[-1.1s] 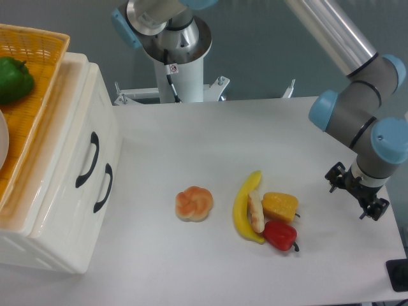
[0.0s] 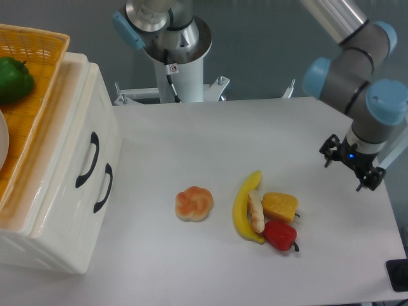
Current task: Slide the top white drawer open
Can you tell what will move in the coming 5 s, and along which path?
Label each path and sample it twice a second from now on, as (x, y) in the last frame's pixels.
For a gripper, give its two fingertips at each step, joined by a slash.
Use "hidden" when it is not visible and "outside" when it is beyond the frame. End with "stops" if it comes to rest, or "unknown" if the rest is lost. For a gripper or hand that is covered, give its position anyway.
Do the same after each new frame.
gripper: (358, 188)/(328, 166) (329, 180)/(298, 160) (277, 180)/(245, 162) (214, 180)/(177, 167) (171, 169)/(133, 156) (153, 168)/(114, 156) (140, 168)/(102, 156) (132, 171)/(94, 159) (129, 172)/(91, 159) (127, 174)/(90, 161) (135, 176)/(97, 164)

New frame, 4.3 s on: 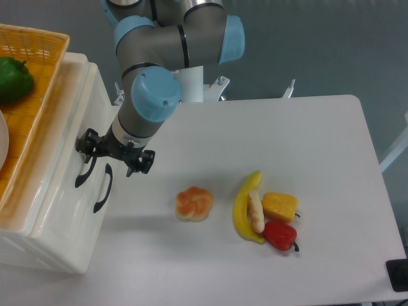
white drawer with black handle: (24, 154) (27, 154) (29, 155) (33, 156) (43, 157) (57, 159) (69, 161) (80, 163) (93, 165) (104, 166) (107, 167)
gripper: (127, 173)/(89, 160) (129, 175)/(92, 162) (136, 176)/(98, 164) (140, 179)/(102, 167) (148, 179)/(110, 168) (163, 178)/(125, 169) (175, 179)/(137, 171) (186, 183)/(147, 177) (199, 184)/(162, 178) (210, 184)/(173, 178) (211, 186)/(173, 180)

